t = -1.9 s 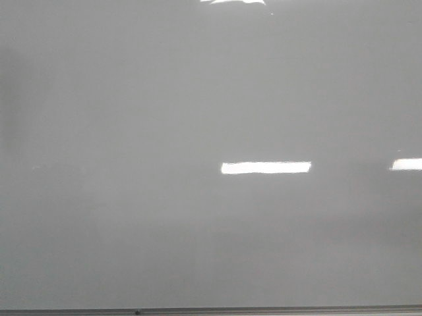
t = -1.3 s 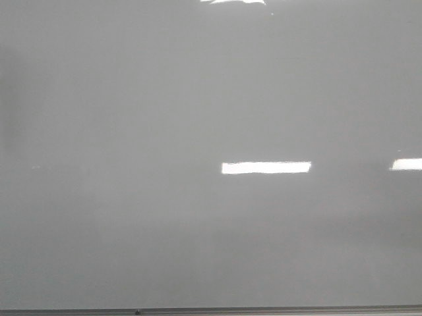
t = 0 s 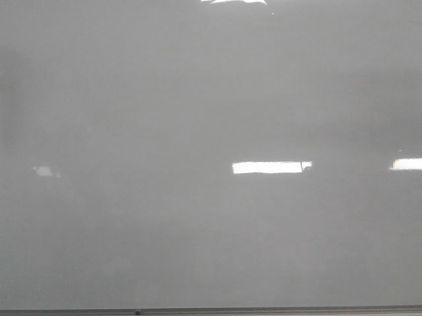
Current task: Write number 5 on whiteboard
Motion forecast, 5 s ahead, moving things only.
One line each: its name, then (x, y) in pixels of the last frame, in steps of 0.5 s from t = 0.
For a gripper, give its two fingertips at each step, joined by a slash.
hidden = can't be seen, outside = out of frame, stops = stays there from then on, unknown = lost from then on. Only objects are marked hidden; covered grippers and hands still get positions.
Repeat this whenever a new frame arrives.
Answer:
whiteboard marker with taped magnet: hidden hidden (1, 86) (3, 85) (4, 81) (8, 94) (65, 129) (148, 137) (155, 137) (160, 136) (215, 140)
left gripper: outside outside outside outside outside (3, 135)/(11, 100) (46, 163)/(59, 145) (115, 174)/(132, 162) (123, 174)/(141, 162) (131, 172)/(148, 161) (146, 189)/(155, 125)
right gripper: outside outside outside outside outside outside outside outside (242, 149)/(219, 135) (229, 153)/(208, 138) (288, 156)/(265, 141)

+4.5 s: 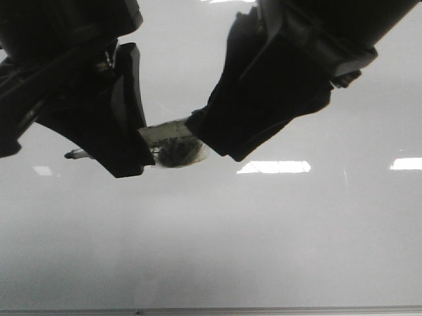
whiteboard marker with taped magnet: (160, 136) (215, 140) (317, 88) (373, 37) (351, 3) (307, 29) (264, 92) (304, 98) (286, 161) (270, 74) (289, 54)
left gripper: (131, 172)/(148, 161) (146, 189)/(155, 125) (152, 184)/(165, 141) (156, 152)/(171, 138) stops
right gripper: (229, 153)/(208, 138) (288, 156)/(265, 141) outside outside (392, 13)/(381, 3) (344, 39)/(334, 27) (304, 105)/(291, 93) (346, 126)/(333, 113) (328, 200)/(314, 186) (305, 112)/(293, 98) (320, 85)/(310, 73)

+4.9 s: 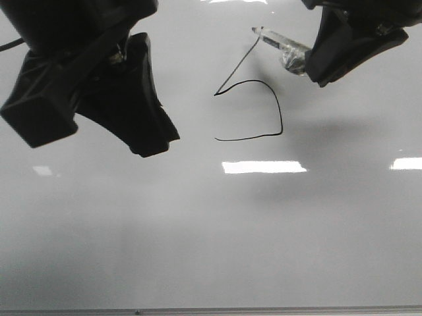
whiteboard marker with taped magnet: (290, 50) (286, 68) (324, 56) (331, 54) (286, 69) (247, 78) (232, 68) (228, 48) (228, 46) (229, 45) hidden
left gripper: (157, 152)/(173, 138) (157, 152)/(173, 138) (157, 152)/(173, 138) (156, 140)/(174, 124) (155, 106)/(176, 88) (174, 76)/(196, 54) (199, 65)/(219, 43) (195, 76)/(215, 57) (196, 73)/(217, 53) (196, 73)/(217, 53) outside
right gripper: (320, 82)/(311, 69) (319, 98)/(307, 85) (353, 90)/(342, 78) (371, 93)/(357, 80) (358, 112)/(336, 98) (339, 125)/(312, 110) (331, 119)/(302, 103) (329, 106)/(300, 89) (328, 105)/(298, 88) (328, 112)/(298, 96) outside

